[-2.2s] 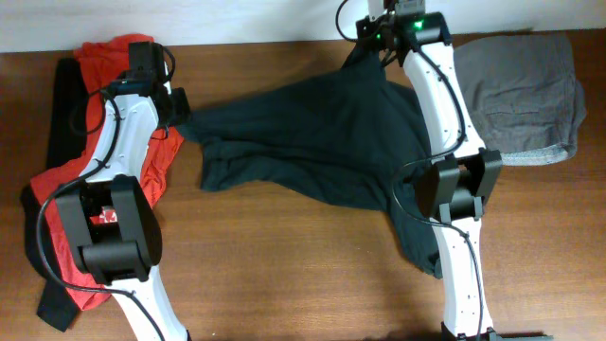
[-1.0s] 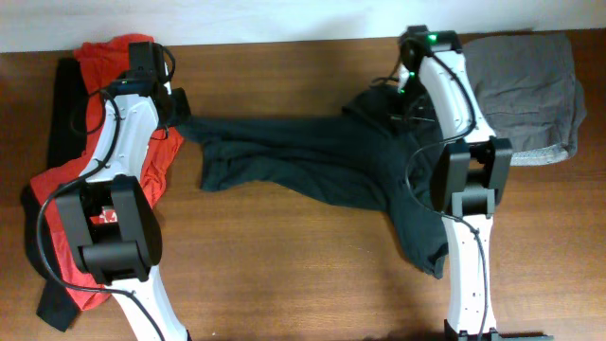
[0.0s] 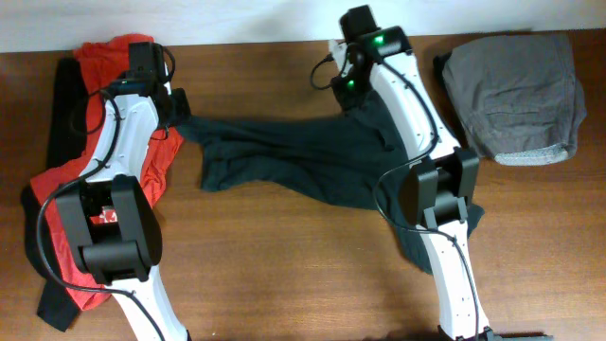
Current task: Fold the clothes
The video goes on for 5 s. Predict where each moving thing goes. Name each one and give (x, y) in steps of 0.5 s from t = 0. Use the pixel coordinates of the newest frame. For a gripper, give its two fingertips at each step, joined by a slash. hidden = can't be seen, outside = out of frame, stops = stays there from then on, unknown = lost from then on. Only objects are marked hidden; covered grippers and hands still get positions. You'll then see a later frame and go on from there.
dark green t-shirt: (355, 163) (355, 163) (355, 163) (355, 160) (352, 153) (341, 137) stops
robot's left gripper: (168, 115)/(168, 115) (168, 115)/(168, 115) (168, 115)/(168, 115) (168, 115)/(168, 115) (161, 107)/(161, 107) (147, 58)/(147, 58) (155, 58)/(155, 58) (134, 55)/(174, 43) (107, 56)/(163, 48) (187, 127)/(216, 130) (189, 131)/(205, 133)
robot's right gripper: (342, 101)/(358, 94) (342, 112)/(361, 102) (349, 109)/(360, 104) (369, 100)/(369, 99) (398, 45)/(398, 45) (435, 26)/(436, 26) (422, 33)/(422, 33) (402, 31)/(443, 36) (439, 39)/(496, 46) (415, 73)/(464, 78) (415, 73)/(464, 78)

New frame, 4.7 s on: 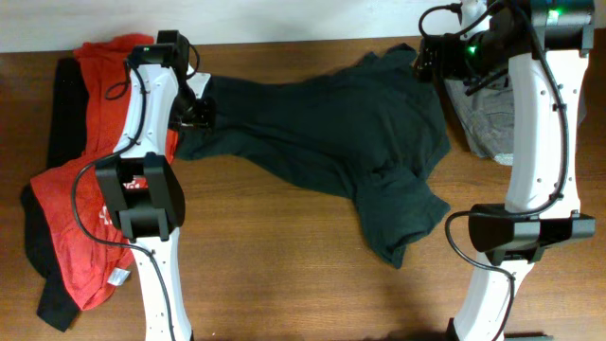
dark green t-shirt: (339, 135) (339, 136) (339, 137) (339, 137) (339, 137) (339, 137) (336, 141) (332, 147) stops
robot's left gripper: (188, 128)/(211, 130) (197, 139)/(197, 139) (190, 141)/(197, 141) (158, 128)/(158, 128) (180, 128)/(193, 125) (198, 143)/(204, 142) (188, 149)/(188, 149) (182, 182)/(182, 182) (175, 186)/(190, 185) (177, 169)/(194, 176) (195, 163)/(210, 175)
robot's right gripper: (415, 73)/(464, 78) (415, 73)/(464, 77) (415, 73)/(465, 77) (443, 169)/(497, 183) (415, 190)/(461, 206) (415, 190)/(461, 206) (415, 190)/(461, 206) (415, 191)/(461, 205) (415, 189)/(461, 203) stops

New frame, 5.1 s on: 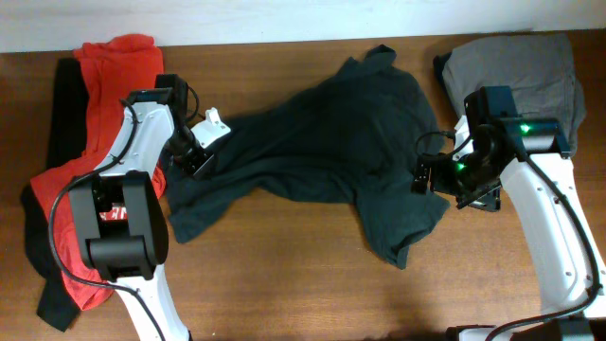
dark green t-shirt: (329, 150) (329, 150) (329, 150) (329, 148) (331, 149) (322, 154) (319, 156) stops
robot's left gripper: (197, 165)/(209, 175) (203, 167)/(214, 177) (200, 172)/(205, 176) (200, 156)/(200, 156) (243, 170)/(243, 170) (269, 246)/(269, 246) (280, 251)/(280, 251) (262, 210)/(283, 214) (253, 216)/(274, 220) (250, 216)/(269, 221) (248, 231)/(248, 231)

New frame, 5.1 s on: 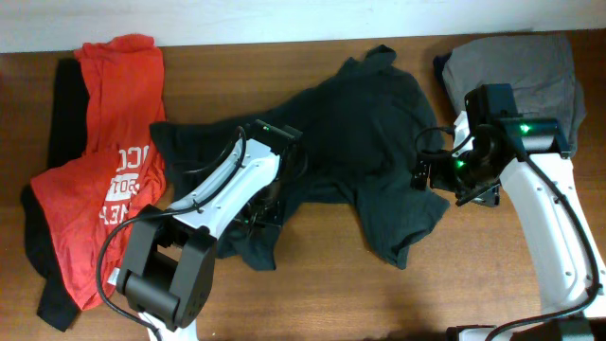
dark green t-shirt: (316, 157) (314, 163) (314, 167) (314, 172) (313, 173) (313, 173) (321, 176) (334, 180) (342, 183) stops
robot's left gripper: (246, 233)/(246, 233) (239, 265)/(239, 265) (238, 279)/(238, 279) (224, 227)/(234, 225) (216, 185)/(231, 181) (211, 149)/(230, 145) (210, 148)/(229, 144) (210, 148)/(229, 144) (210, 148)/(229, 145) (201, 136)/(213, 134) (213, 160)/(223, 158)
robot's right gripper: (413, 182)/(461, 194) (413, 178)/(460, 190) (413, 177)/(460, 188) (408, 173)/(448, 181) (406, 183)/(435, 188) (404, 177)/(424, 179) (413, 189)/(413, 189) (457, 201)/(457, 201) (476, 192)/(481, 195) (447, 130)/(484, 138) (434, 135)/(471, 141)

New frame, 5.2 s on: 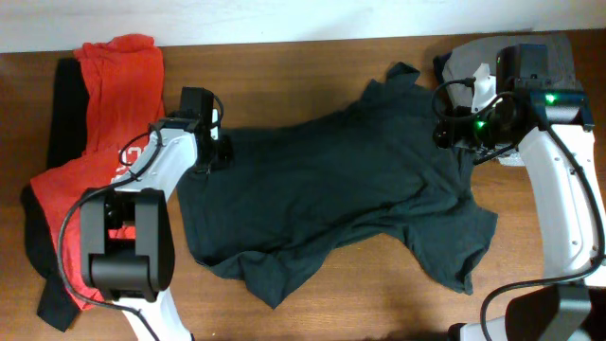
dark green t-shirt: (342, 183) (337, 174) (333, 165) (326, 158) (321, 156) stops
robot's left gripper: (213, 160)/(220, 159) (214, 158)/(220, 157) (216, 112)/(222, 111) (190, 92)/(216, 90) (155, 57)/(204, 58) (167, 55)/(221, 57) (169, 137)/(223, 136) (204, 210)/(249, 217) (203, 234)/(234, 238) (203, 223)/(232, 226) (207, 212)/(232, 215)
robot's right gripper: (434, 135)/(471, 141) (434, 138)/(471, 144) (434, 142)/(471, 147) (433, 135)/(473, 141) (445, 119)/(490, 126) (474, 141)/(526, 156) (463, 204)/(511, 226) (438, 239)/(480, 259) (436, 232)/(478, 252) (436, 229)/(478, 249) (436, 225)/(478, 245)

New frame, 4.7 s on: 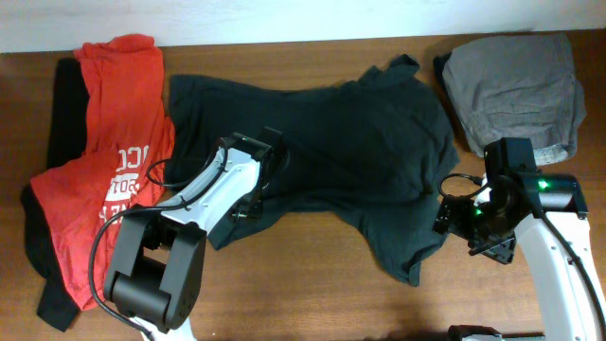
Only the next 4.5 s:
robot's left gripper: (206, 210)/(235, 213) (208, 214)/(232, 217) (213, 219)/(233, 221) (218, 224)/(218, 224) (204, 207)/(204, 207) (196, 195)/(196, 195) (197, 194)/(197, 194) (197, 194)/(197, 194) (168, 186)/(168, 186) (133, 187)/(133, 187)
robot's right gripper: (436, 228)/(478, 248) (436, 223)/(477, 243) (436, 221)/(477, 241) (436, 221)/(477, 241) (433, 227)/(474, 246) (416, 262)/(442, 276) (407, 266)/(426, 275) (416, 272)/(416, 272) (439, 231)/(440, 231) (484, 222)/(485, 222)

